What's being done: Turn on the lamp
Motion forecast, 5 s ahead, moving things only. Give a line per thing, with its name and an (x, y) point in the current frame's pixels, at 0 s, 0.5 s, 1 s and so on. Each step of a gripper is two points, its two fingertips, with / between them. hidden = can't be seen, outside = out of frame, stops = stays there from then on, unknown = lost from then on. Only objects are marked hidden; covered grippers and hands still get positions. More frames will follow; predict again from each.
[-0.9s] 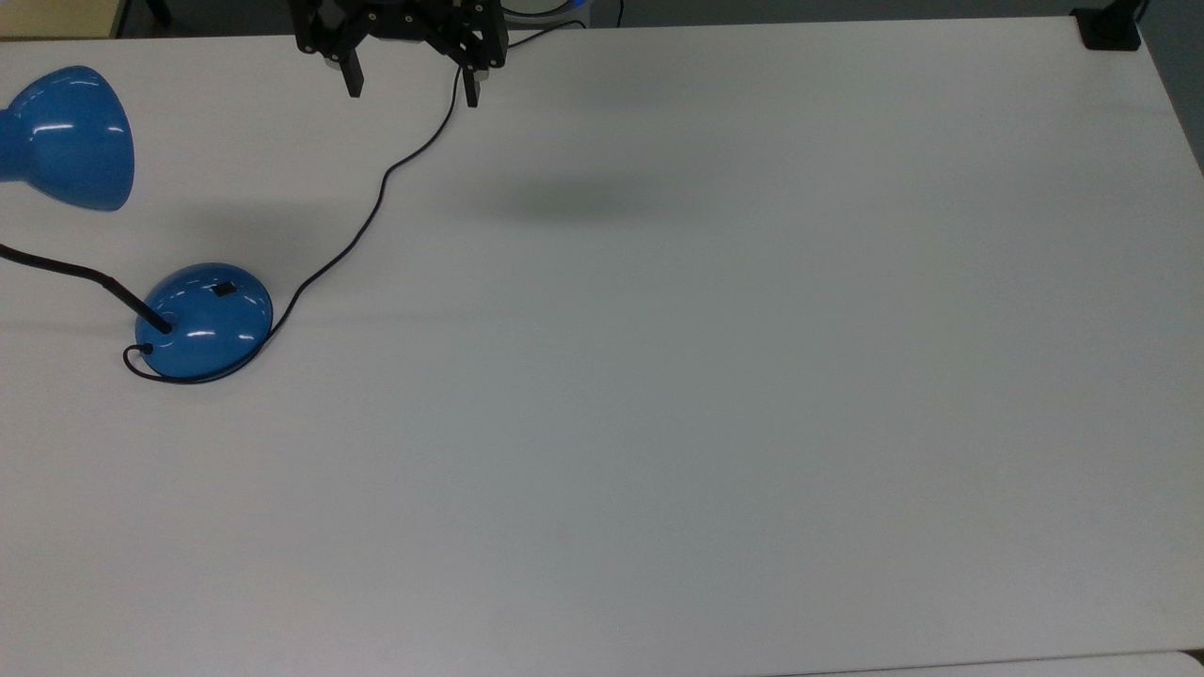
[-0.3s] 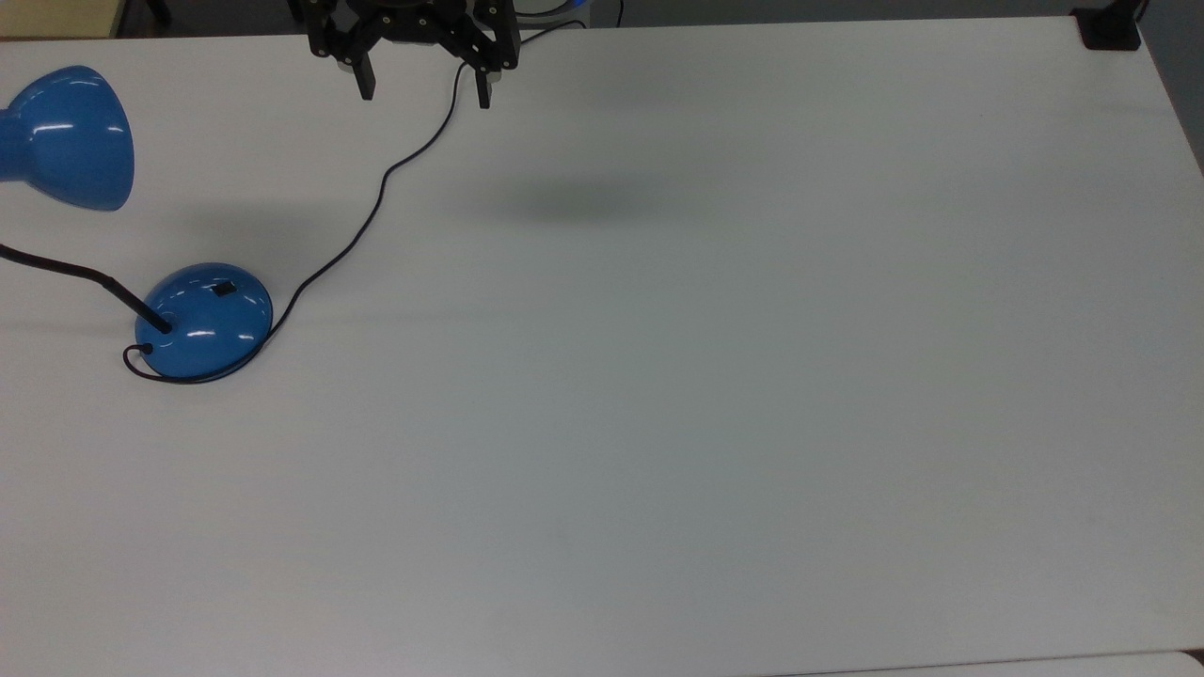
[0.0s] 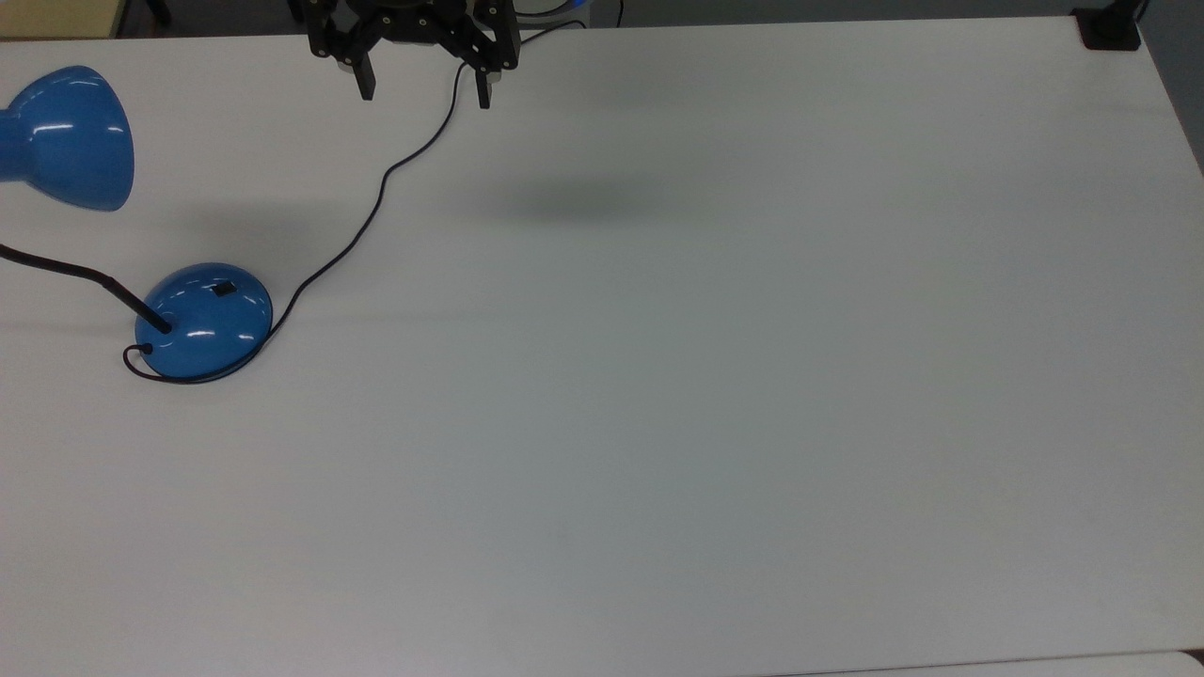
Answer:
gripper: (373, 89)/(479, 97) (372, 88)/(478, 96) (343, 70)/(448, 69) (294, 80)/(383, 81) (316, 188)/(325, 189) (283, 241)/(284, 241) (251, 267)/(252, 267) (229, 281)/(230, 281) (213, 293)/(213, 293) stops

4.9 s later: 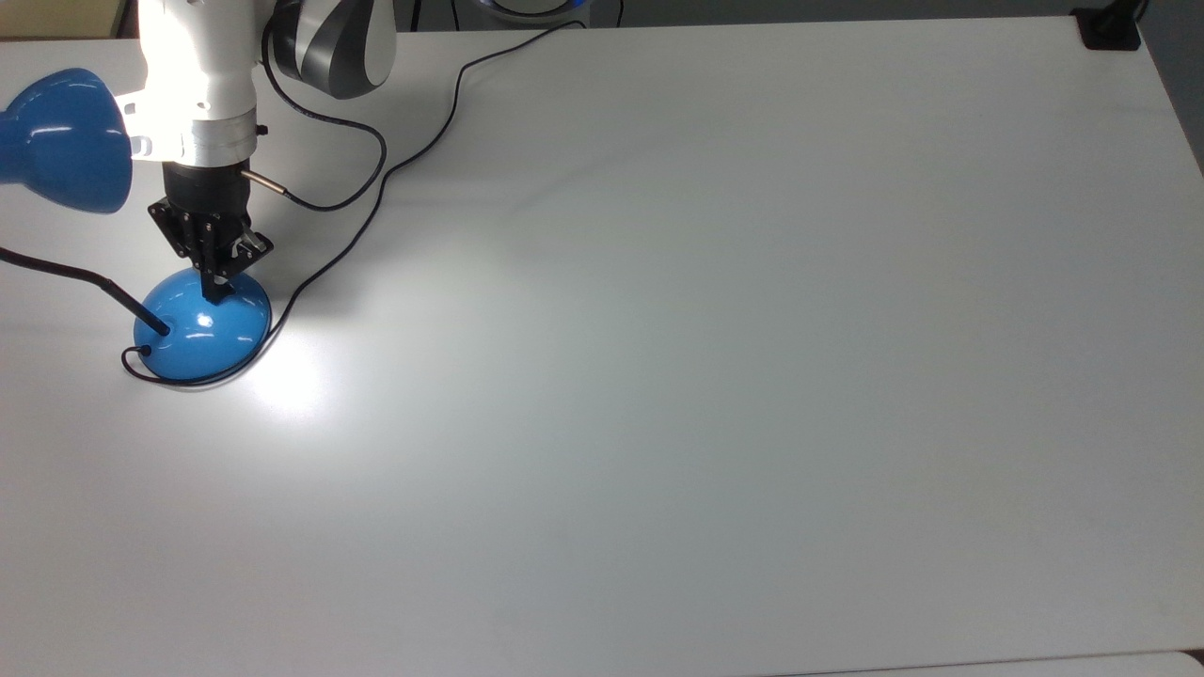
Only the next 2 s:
gripper: (211, 298)/(212, 299) (199, 291)/(200, 292) (292, 248)/(293, 249) (363, 170)/(424, 183) (384, 75)/(484, 87)

